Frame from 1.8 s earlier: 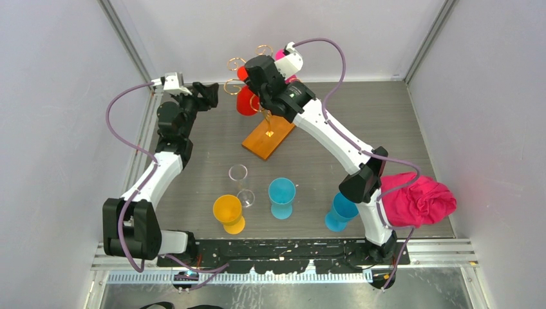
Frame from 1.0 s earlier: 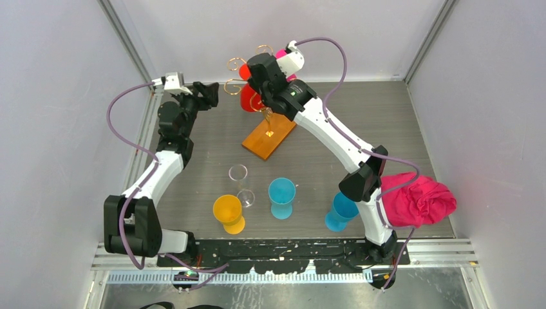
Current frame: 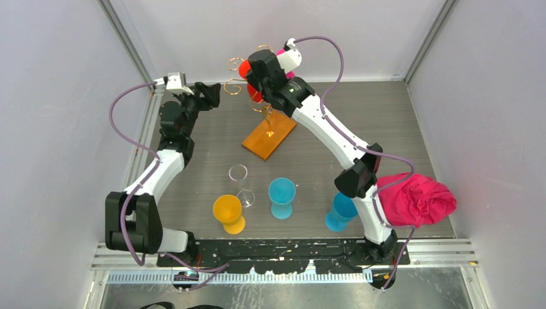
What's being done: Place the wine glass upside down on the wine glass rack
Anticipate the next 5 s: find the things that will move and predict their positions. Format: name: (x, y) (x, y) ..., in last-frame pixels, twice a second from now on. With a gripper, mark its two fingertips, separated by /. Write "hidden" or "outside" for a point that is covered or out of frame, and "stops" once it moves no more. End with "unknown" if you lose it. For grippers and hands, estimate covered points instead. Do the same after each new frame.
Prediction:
robot's left gripper: (203, 85)/(219, 84) (206, 83)/(221, 82) (203, 85)/(205, 79) (228, 94)/(239, 96) (229, 106)/(244, 109) (234, 103)/(249, 109) (240, 99)/(254, 107) (237, 95)/(253, 105) (232, 91)/(253, 103) (239, 91)/(258, 105) (244, 87)/(262, 102)

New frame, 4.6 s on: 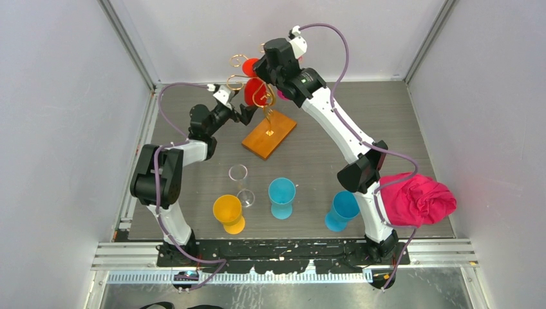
robot's left gripper: (240, 90)/(258, 104) (245, 87)/(262, 102) (247, 88)/(264, 103) (247, 88)/(264, 102) (248, 88)/(265, 103) (251, 89)/(268, 104) (249, 87)/(266, 102) (249, 84)/(267, 98) (250, 81)/(267, 96) (249, 83)/(266, 96) (245, 82)/(263, 93)

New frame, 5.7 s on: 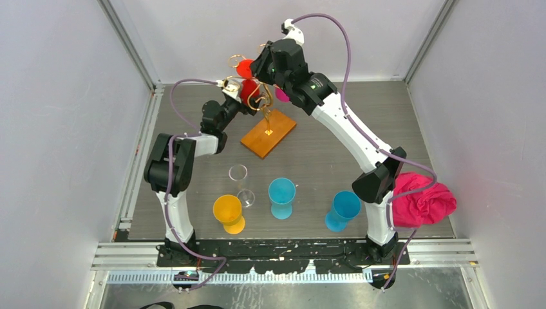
red wine glass: (249, 84) (251, 84) (251, 84) (252, 85) (250, 84) (248, 83) (247, 81) (245, 80) (242, 79) stops
robot's left gripper: (245, 83)/(261, 93) (246, 84)/(262, 94) (249, 85)/(264, 96) (252, 86)/(266, 97) (251, 86)/(265, 97) (247, 84)/(262, 94) (246, 84)/(261, 93) (241, 81)/(257, 89) (238, 81)/(255, 89) (236, 82)/(253, 89) (232, 81)/(250, 87)

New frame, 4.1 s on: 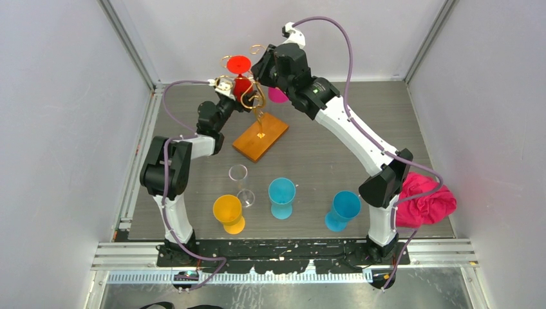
robot's right gripper: (253, 69)/(258, 70) (253, 68)/(258, 70) (254, 67)/(259, 69) (254, 68)/(259, 69) (253, 69)/(258, 70) (253, 71)/(258, 72) (250, 70)/(258, 72) (244, 62)/(251, 64) (240, 60)/(248, 63) (246, 55)/(253, 58) (245, 58)/(252, 61)

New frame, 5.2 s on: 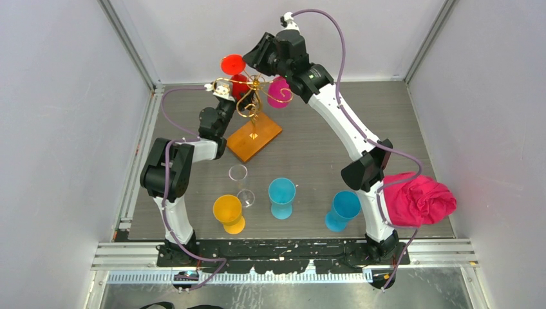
red wine glass: (237, 77) (237, 77) (236, 78) (235, 80) (234, 81) (231, 82) (230, 82) (228, 83) stops
robot's left gripper: (235, 79)/(254, 85) (236, 79)/(254, 85) (236, 79)/(254, 86) (233, 80)/(255, 86) (228, 82)/(251, 89) (224, 84)/(247, 90) (221, 85)/(244, 91) (220, 87)/(243, 92) (219, 87)/(241, 91) stops
robot's right gripper: (243, 59)/(250, 62) (240, 61)/(246, 64) (241, 64)/(242, 65) (239, 65)/(239, 65) (240, 65)/(240, 65) (239, 66)/(239, 66) (238, 66)/(238, 66) (237, 66)/(237, 66) (235, 64)/(235, 64) (235, 63)/(235, 63) (237, 58)/(240, 60)

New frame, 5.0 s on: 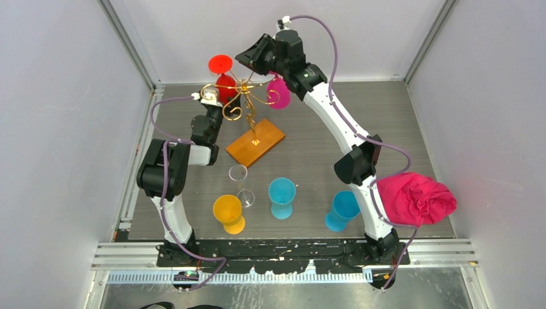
robot's left gripper: (218, 87)/(238, 90) (216, 88)/(235, 90) (216, 90)/(234, 92) (218, 93)/(236, 95) (217, 96)/(237, 98) (214, 98)/(237, 98) (208, 106)/(232, 104) (194, 111)/(218, 104) (191, 119)/(216, 112) (183, 132)/(209, 126) (200, 154)/(219, 153)
robot's right gripper: (237, 58)/(240, 60) (238, 56)/(241, 59) (237, 58)/(241, 62) (237, 57)/(243, 62) (238, 57)/(245, 62) (238, 57)/(245, 62) (238, 52)/(245, 57) (237, 57)/(245, 61) (246, 61)/(254, 65) (258, 68)/(266, 72) (271, 80)/(281, 83)

